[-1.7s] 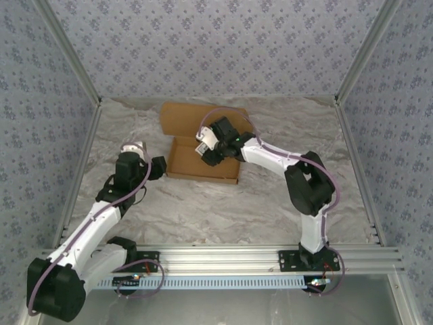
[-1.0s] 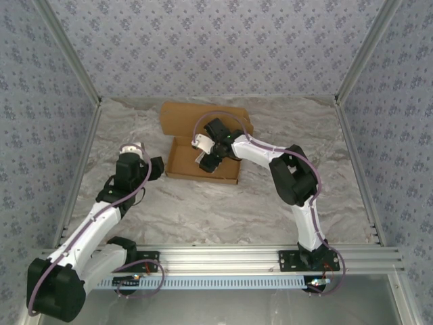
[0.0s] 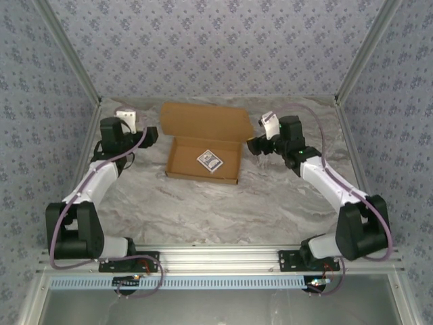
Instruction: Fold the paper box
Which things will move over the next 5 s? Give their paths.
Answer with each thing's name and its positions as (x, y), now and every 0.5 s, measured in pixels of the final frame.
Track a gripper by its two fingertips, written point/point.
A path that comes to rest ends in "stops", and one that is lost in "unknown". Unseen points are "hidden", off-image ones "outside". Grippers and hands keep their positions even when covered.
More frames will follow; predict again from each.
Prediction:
brown cardboard box: (206, 142) (206, 142) (206, 142) (206, 141) (207, 140) (211, 141) (214, 146) (217, 152) (219, 156) (221, 159) (223, 162)
deck of playing cards: (210, 161) (210, 161) (210, 161) (211, 161) (214, 160) (218, 160) (220, 162) (223, 165) (224, 167) stops
robot's left gripper: (138, 129)/(154, 129) (150, 123)/(164, 127) (162, 115)/(170, 119) (168, 119)/(170, 120) (172, 122)/(174, 123) (173, 125)/(174, 124) (177, 131)/(177, 131) (178, 142)/(179, 142) (180, 149)/(180, 149) (182, 155)/(184, 155) (180, 161)/(183, 160)
robot's right gripper: (250, 140)/(268, 130) (243, 134)/(254, 127) (244, 130)/(251, 125) (245, 129)/(248, 127) (246, 122)/(247, 121) (247, 119)/(249, 119) (249, 120)/(250, 120) (251, 126)/(251, 126) (253, 134)/(254, 134) (257, 142)/(258, 142) (260, 147)/(261, 147)

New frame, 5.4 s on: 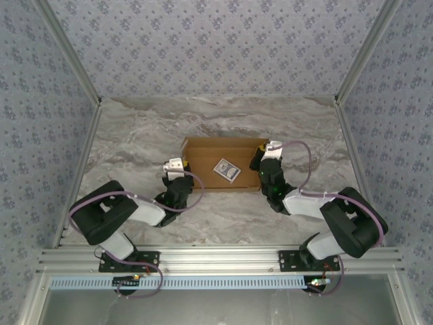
brown cardboard box: (224, 164) (223, 163) (222, 161) (221, 160) (221, 159) (219, 146) (219, 153) (220, 160) (220, 163) (220, 167) (223, 172)
deck of playing cards: (227, 170) (227, 170) (226, 170) (225, 169) (227, 170) (223, 156) (224, 160) (224, 164) (226, 165) (228, 167) (232, 172)
robot's left gripper: (175, 163)/(183, 162) (168, 158)/(181, 157) (168, 151)/(185, 152) (178, 141)/(186, 143) (186, 144)/(186, 144) (184, 133)/(184, 133) (185, 144)/(185, 144) (185, 152)/(185, 152) (185, 155)/(185, 155) (185, 155)/(185, 155) (189, 156)/(189, 156)
robot's right gripper: (263, 147)/(263, 147) (262, 146)/(262, 146) (261, 145)/(261, 145) (260, 145)/(261, 145) (260, 143)/(261, 143) (257, 128)/(258, 128) (255, 134)/(255, 134) (256, 144)/(257, 144) (257, 154)/(259, 154) (260, 158)/(269, 158) (269, 164)/(283, 163)

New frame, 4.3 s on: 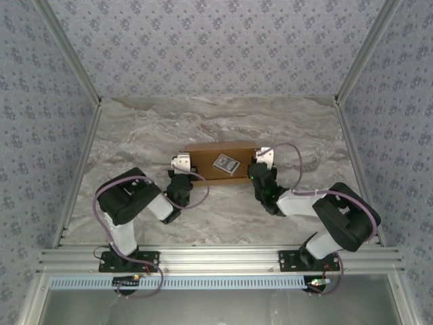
brown cardboard box: (220, 163) (221, 170) (224, 171) (223, 167) (222, 166) (222, 166) (222, 164) (222, 160) stops
deck of playing cards: (227, 165) (230, 171) (233, 172) (229, 167) (229, 166) (228, 166) (228, 165) (229, 163) hidden hidden hidden
robot's left gripper: (185, 155)/(185, 155) (187, 155)/(187, 155) (189, 155)/(189, 155) (187, 154)/(187, 154) (186, 154)/(186, 154) (185, 154)/(186, 154) (185, 158)/(188, 158) (177, 163)/(189, 163) (163, 164)/(180, 165) (171, 148)/(187, 148) (184, 154)/(197, 153)
robot's right gripper: (259, 155)/(264, 156) (265, 162)/(278, 162) (265, 169)/(280, 168) (254, 169)/(269, 168) (261, 156)/(280, 154) (247, 131)/(266, 130) (246, 147)/(263, 146) (247, 153)/(264, 152) (244, 164)/(261, 162) (245, 165)/(263, 163) (250, 163)/(265, 164)

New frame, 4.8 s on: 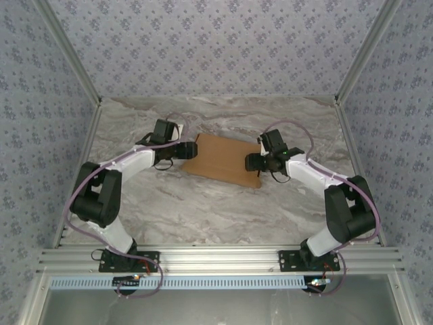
brown cardboard box: (223, 160) (227, 160) (228, 162) (228, 162) (228, 162) (228, 162) (228, 162) (228, 162) (231, 173) stops
robot's left gripper: (180, 150)/(195, 150) (187, 157)/(198, 157) (190, 166)/(200, 166) (180, 162)/(194, 162) (180, 145)/(196, 146) (194, 140)/(209, 144) (207, 136)/(220, 141) (206, 142)/(218, 146) (201, 165)/(212, 166) (204, 148)/(216, 149) (210, 158)/(220, 160)
robot's right gripper: (249, 164)/(266, 163) (252, 163)/(265, 164) (252, 159)/(265, 160) (254, 153)/(270, 152) (247, 164)/(266, 160) (247, 177)/(266, 172) (241, 180)/(258, 173) (238, 181)/(255, 175) (251, 178)/(267, 177) (251, 184)/(262, 187) (250, 183)/(255, 185)

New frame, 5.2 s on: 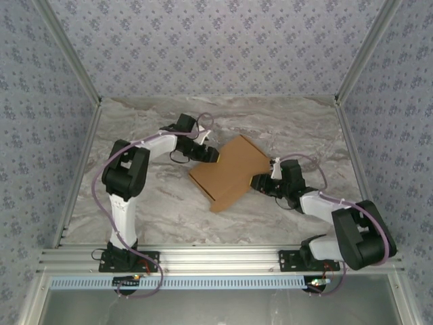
brown cardboard box: (230, 173) (228, 172) (227, 172) (227, 169) (232, 167) (235, 168) (236, 167) (238, 163) (236, 162) (234, 161) (233, 161)
robot's left gripper: (209, 160)/(218, 161) (201, 166)/(211, 166) (202, 165)/(212, 165) (203, 165)/(212, 163) (208, 165)/(217, 164) (213, 164)/(222, 163) (213, 163)/(224, 163) (214, 165)/(226, 164) (214, 168)/(226, 168) (191, 162)/(208, 164) (207, 177)/(228, 186)
robot's right gripper: (250, 181)/(254, 183) (245, 169)/(253, 173) (238, 174)/(245, 178) (240, 168)/(245, 171) (242, 164)/(247, 166) (244, 167)/(250, 170) (244, 165)/(250, 168) (240, 153)/(246, 155) (233, 151)/(239, 152) (227, 150)/(233, 151) (226, 149)/(233, 150)

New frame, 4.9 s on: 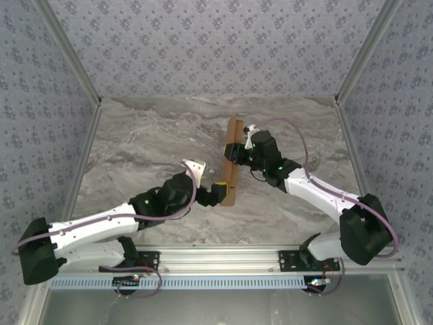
brown cardboard box: (233, 161) (233, 161) (233, 161) (237, 158) (224, 152) (223, 155) (223, 158) (224, 160) stops
robot's left gripper: (204, 175)/(224, 183) (217, 173)/(241, 184) (223, 176)/(239, 184) (222, 174)/(233, 180) (206, 164)/(214, 171) (193, 160)/(198, 169) stops
robot's right gripper: (226, 149)/(233, 150) (226, 149)/(233, 149) (227, 148)/(234, 149) (231, 147)/(241, 149) (249, 136)/(265, 135) (259, 127)/(273, 121) (259, 136)/(270, 125) (260, 143)/(267, 135) (262, 142)/(264, 139) stops

